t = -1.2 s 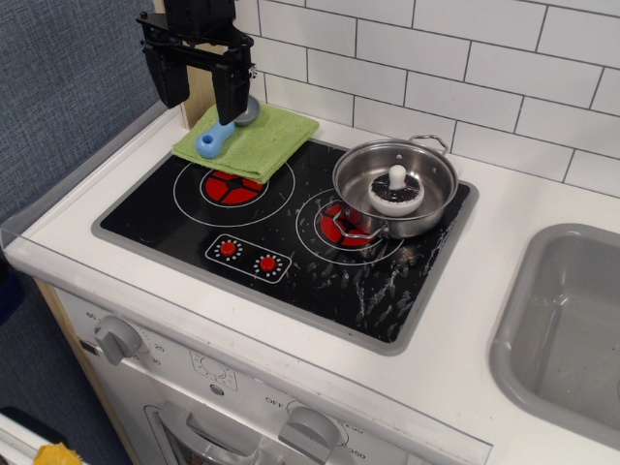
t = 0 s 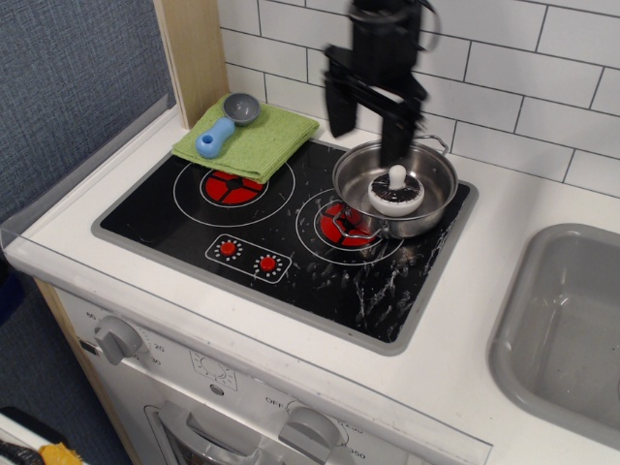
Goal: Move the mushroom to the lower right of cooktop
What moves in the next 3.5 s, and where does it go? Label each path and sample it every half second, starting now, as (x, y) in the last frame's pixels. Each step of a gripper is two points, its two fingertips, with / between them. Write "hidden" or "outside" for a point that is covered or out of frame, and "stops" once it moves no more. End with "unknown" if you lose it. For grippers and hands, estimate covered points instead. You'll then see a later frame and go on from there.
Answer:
white and black toy mushroom: (396, 193) (396, 193) (390, 188) (388, 156) (362, 184) (330, 231) (315, 268) (327, 289)
black robot gripper: (340, 135)/(390, 164) (358, 156)/(396, 181) (370, 175)/(392, 188) (375, 150)/(391, 156) (350, 178)/(366, 185) (318, 227)/(333, 235) (301, 261)/(318, 276) (304, 274)/(329, 305)

